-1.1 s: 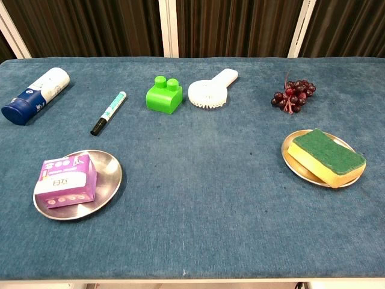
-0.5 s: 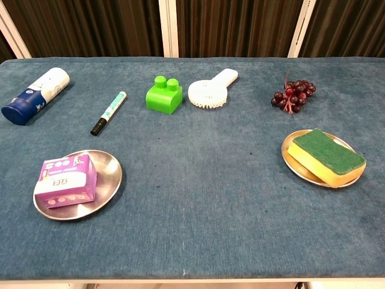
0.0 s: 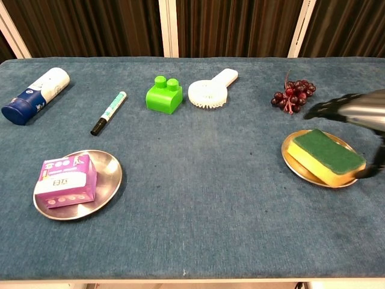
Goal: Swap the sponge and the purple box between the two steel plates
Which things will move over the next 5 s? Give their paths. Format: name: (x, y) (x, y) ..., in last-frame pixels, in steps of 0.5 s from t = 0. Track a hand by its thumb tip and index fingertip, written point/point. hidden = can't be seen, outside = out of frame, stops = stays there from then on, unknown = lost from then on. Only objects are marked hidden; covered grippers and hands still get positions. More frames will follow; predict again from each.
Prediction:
green and yellow sponge: (326, 158) (315, 152) (309, 133) (211, 138) (186, 154) (182, 157) stops
purple box: (66, 181) (66, 181) (66, 181) (66, 181) (66, 181) (66, 181) (66, 181) (79, 160) (182, 191) (225, 213) (227, 218)
left robot hand: outside outside outside outside outside (0, 190)/(23, 109) (63, 204)/(85, 144) (85, 178)/(94, 132) (187, 214)/(199, 163) (225, 203)/(238, 143) (213, 166)/(227, 94)
right robot hand: (355, 176)/(305, 117) (325, 174)/(291, 135) (313, 149)/(292, 119) (218, 159)/(189, 120) (220, 167)/(185, 102) outside outside outside outside outside outside

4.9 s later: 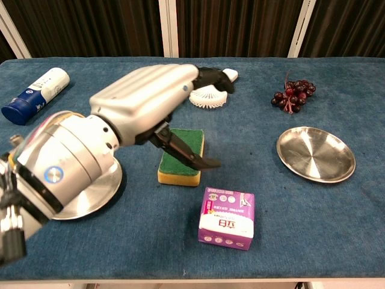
green and yellow sponge: (182, 157) (182, 157) (182, 157) (180, 154) (88, 155) (78, 169) (71, 177) (72, 183) stops
purple box: (227, 218) (227, 218) (227, 218) (227, 218) (227, 218) (227, 218) (227, 218) (227, 218) (230, 209) (248, 163) (307, 132)
left robot hand: (219, 164)/(232, 90) (191, 176)/(208, 109) (187, 187)/(203, 126) (188, 177)/(197, 126) (89, 183)/(111, 123) (76, 199)/(104, 129) (48, 196)/(78, 117) (0, 190)/(38, 95) outside outside outside
right robot hand: outside outside outside outside outside outside outside (343, 232)/(284, 140) (244, 243)/(199, 165) (251, 190)/(223, 136) (304, 153)/(286, 113)

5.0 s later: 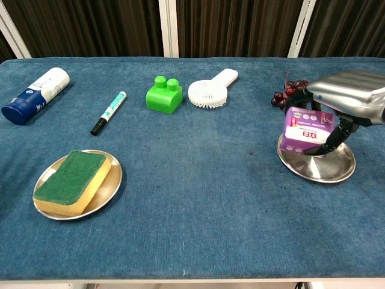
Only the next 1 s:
purple box: (307, 132) (312, 148) (312, 148)
right robot hand: (304, 153)/(286, 113) (338, 176)/(292, 116) outside

